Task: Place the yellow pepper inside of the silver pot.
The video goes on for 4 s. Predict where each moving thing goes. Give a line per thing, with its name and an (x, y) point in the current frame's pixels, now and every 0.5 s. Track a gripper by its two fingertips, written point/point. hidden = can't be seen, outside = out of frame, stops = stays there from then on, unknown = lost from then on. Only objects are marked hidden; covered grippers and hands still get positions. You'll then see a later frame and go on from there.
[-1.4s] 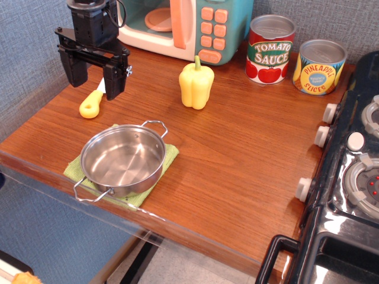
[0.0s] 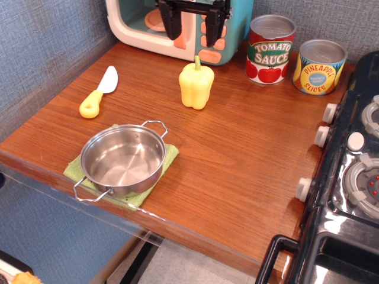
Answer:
yellow bell pepper: (196, 85) (198, 87) (201, 89) (195, 80) (165, 80) (122, 122) (120, 140) (119, 148) (120, 148)
black robot gripper: (174, 37)/(211, 45) (180, 54)/(216, 62) (185, 70)/(220, 80) (180, 67)/(216, 76) (147, 65)/(185, 75) (105, 103)/(142, 118) (101, 119)/(138, 137) (105, 104)/(141, 120) (106, 83)/(143, 98)

